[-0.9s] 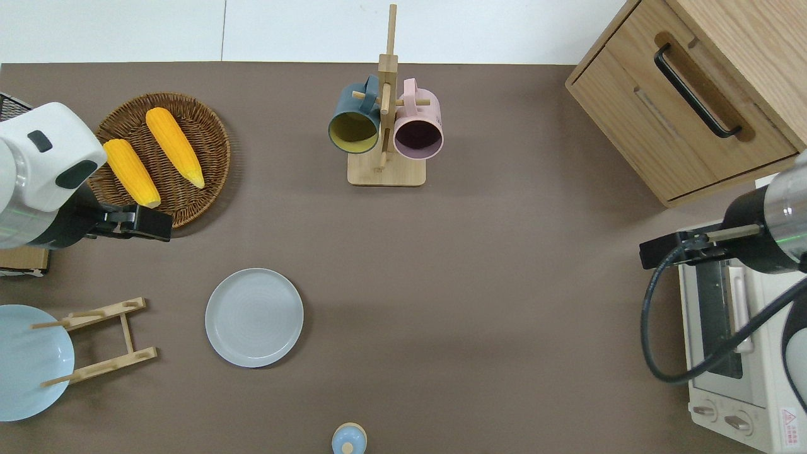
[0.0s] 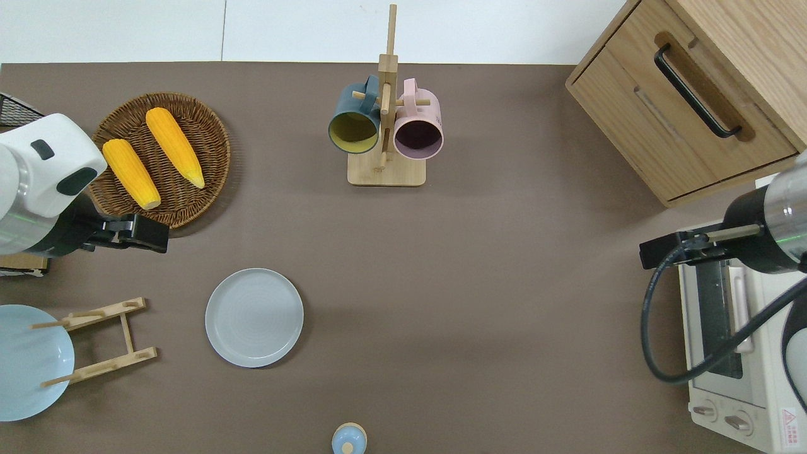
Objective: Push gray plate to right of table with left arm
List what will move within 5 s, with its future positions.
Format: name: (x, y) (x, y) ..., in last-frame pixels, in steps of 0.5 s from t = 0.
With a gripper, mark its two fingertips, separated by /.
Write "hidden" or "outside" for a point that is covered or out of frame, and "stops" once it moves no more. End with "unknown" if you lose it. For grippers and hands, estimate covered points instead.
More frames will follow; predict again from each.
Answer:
gray plate: (255, 318) (255, 318) (255, 318) (255, 318) (255, 318) (255, 318) (255, 318) (256, 318) (269, 316) (313, 313) (373, 310)
robot's left gripper: (163, 246)/(96, 244) (166, 271)/(102, 272) (174, 294)/(117, 295) (197, 317)/(146, 318) (213, 323)/(166, 324) (223, 319)/(177, 320) (227, 319)/(191, 319) (213, 318)/(211, 318) (216, 317)/(214, 317) (269, 313)/(267, 313) (335, 313)/(333, 313)

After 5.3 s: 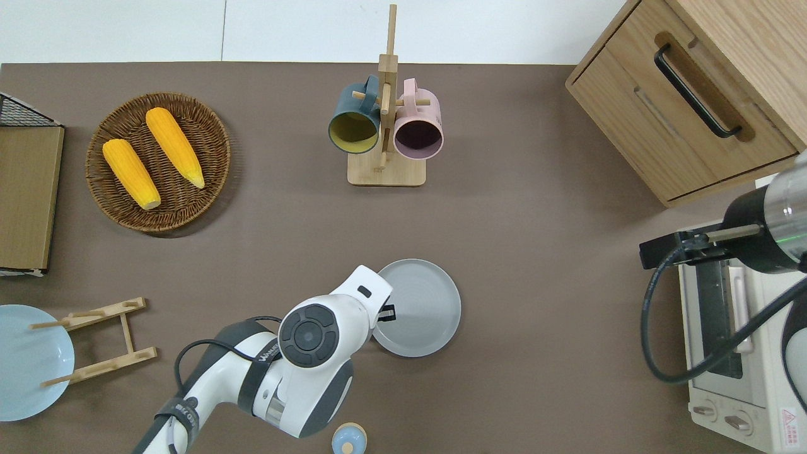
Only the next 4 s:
gray plate: (414, 308) (451, 310) (488, 313) (495, 314) stops
robot's left gripper: (370, 313)/(369, 314) (408, 319)/(406, 319) (443, 323)/(441, 324) (454, 325)/(446, 327) (457, 314)/(416, 324) (422, 307)/(375, 313) (372, 302)/(322, 307) (311, 291)/(259, 294) (257, 270)/(201, 270)

